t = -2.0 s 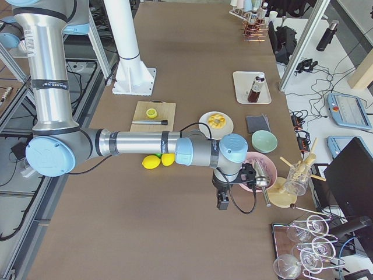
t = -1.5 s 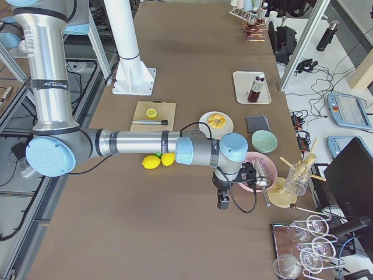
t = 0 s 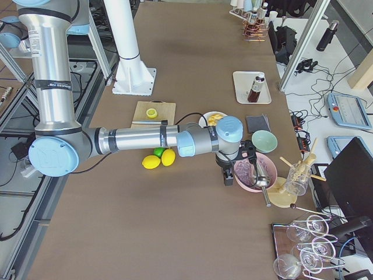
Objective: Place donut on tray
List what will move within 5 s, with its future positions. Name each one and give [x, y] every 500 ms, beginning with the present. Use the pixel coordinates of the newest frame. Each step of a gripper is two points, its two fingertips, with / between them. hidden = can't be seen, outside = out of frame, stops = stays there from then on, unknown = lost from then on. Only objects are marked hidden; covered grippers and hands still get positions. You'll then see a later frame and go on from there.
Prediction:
white plate with donut: [216, 125] [216, 125] [216, 125] [217, 123] [219, 119] [220, 115] [216, 98] [209, 73] [202, 49] [203, 39] [207, 35]
robot's left gripper: outside outside outside outside outside outside outside outside [221, 1]/[220, 3] [220, 6]/[220, 7] [217, 11]/[217, 13]
robot's right gripper: [222, 162]/[226, 181] [221, 138]/[223, 154] [214, 127]/[214, 140] [213, 132]/[212, 142] [212, 140]/[212, 141] [215, 131]/[215, 132] [220, 106]/[220, 107] [213, 74]/[213, 74] [200, 54]/[200, 55] [196, 45]/[196, 45] [200, 38]/[200, 38]

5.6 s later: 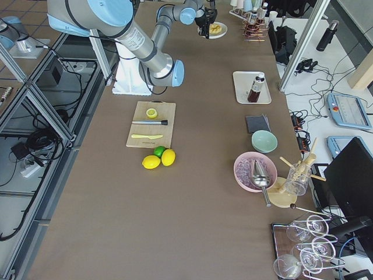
white plate with donut: [213, 30] [211, 28] [210, 26] [210, 26] [210, 25] [210, 25] [210, 25] [215, 28] [223, 36] [237, 49] [250, 62]
robot's left gripper: [214, 14]/[213, 15] [213, 16]/[212, 17] [213, 16]/[212, 17] [212, 17]/[211, 18] [211, 18]/[211, 19] [211, 19]/[211, 19] [211, 19]/[211, 19] [211, 21]/[211, 21] [221, 26]/[221, 26] [234, 36]/[234, 36] [241, 55]/[241, 55]
robot's right gripper: [208, 38]/[207, 38] [205, 35]/[205, 35] [204, 33]/[204, 33] [204, 32]/[204, 33] [204, 32]/[204, 32] [206, 31]/[206, 32] [206, 32]/[205, 34] [208, 27]/[204, 35] [216, 35]/[213, 44] [226, 65]/[226, 75] [228, 101]/[231, 114]

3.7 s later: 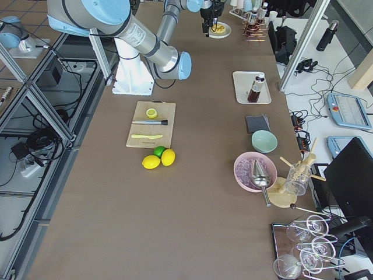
white plate with donut: [217, 30] [230, 43] [243, 55] [251, 68] [248, 79] stops
robot's left gripper: [215, 23]/[215, 23] [227, 29]/[227, 29] [238, 45]/[238, 45] [241, 61]/[241, 61] [238, 68]/[239, 69] [234, 63]/[237, 66] [227, 41]/[229, 45] [225, 16]/[225, 21] outside outside outside
robot's right gripper: [211, 27]/[207, 37] [220, 50]/[219, 59] [229, 80]/[231, 92] [225, 119]/[231, 134] [221, 142]/[228, 158] [220, 150]/[226, 166] [218, 153]/[224, 169] [217, 155]/[222, 172] [213, 165]/[218, 184] [202, 188]/[204, 209] [200, 194]/[202, 215]

